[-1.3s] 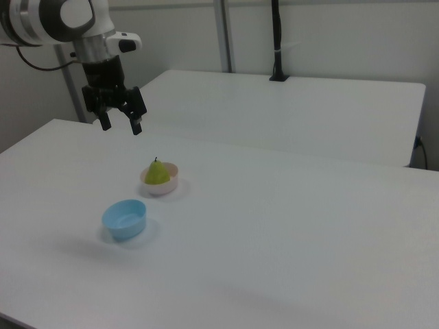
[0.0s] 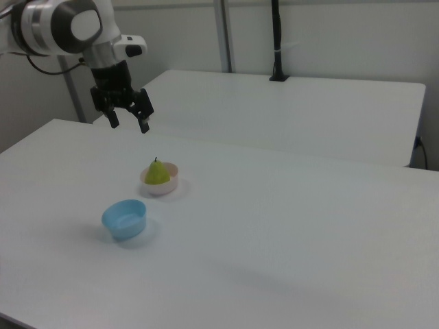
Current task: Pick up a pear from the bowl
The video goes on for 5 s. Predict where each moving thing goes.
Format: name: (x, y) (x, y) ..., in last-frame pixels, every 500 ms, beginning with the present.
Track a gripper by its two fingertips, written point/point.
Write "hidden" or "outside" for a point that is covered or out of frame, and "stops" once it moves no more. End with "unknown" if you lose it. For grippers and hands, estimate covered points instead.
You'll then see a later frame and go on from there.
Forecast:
green pear: (157, 175) (157, 175) (157, 175) (157, 175) (157, 175) (157, 175) (157, 175) (156, 175) (160, 173) (175, 169) (190, 164)
gripper: (146, 131)/(118, 127) (152, 140)/(125, 136) (150, 152)/(124, 149) (161, 162)/(136, 159) (166, 172)/(143, 169) (168, 177)/(145, 174) (166, 178)/(145, 175) (166, 180)/(149, 178) (166, 179)/(149, 176) (166, 164)/(149, 162) (182, 157)/(165, 154)

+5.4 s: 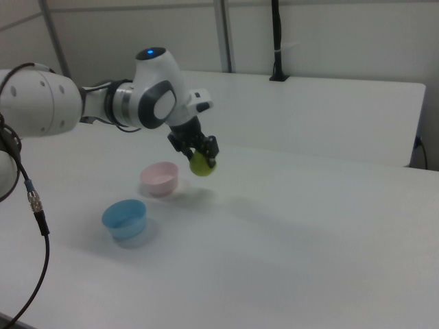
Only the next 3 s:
green pear: (202, 161) (213, 172) (225, 183) (228, 185) stops
gripper: (212, 165)/(194, 162) (230, 181)/(212, 178) (236, 186)/(216, 183) (239, 174)/(213, 170) (215, 152)/(188, 149) (174, 143)/(148, 139) (146, 136)/(120, 131)

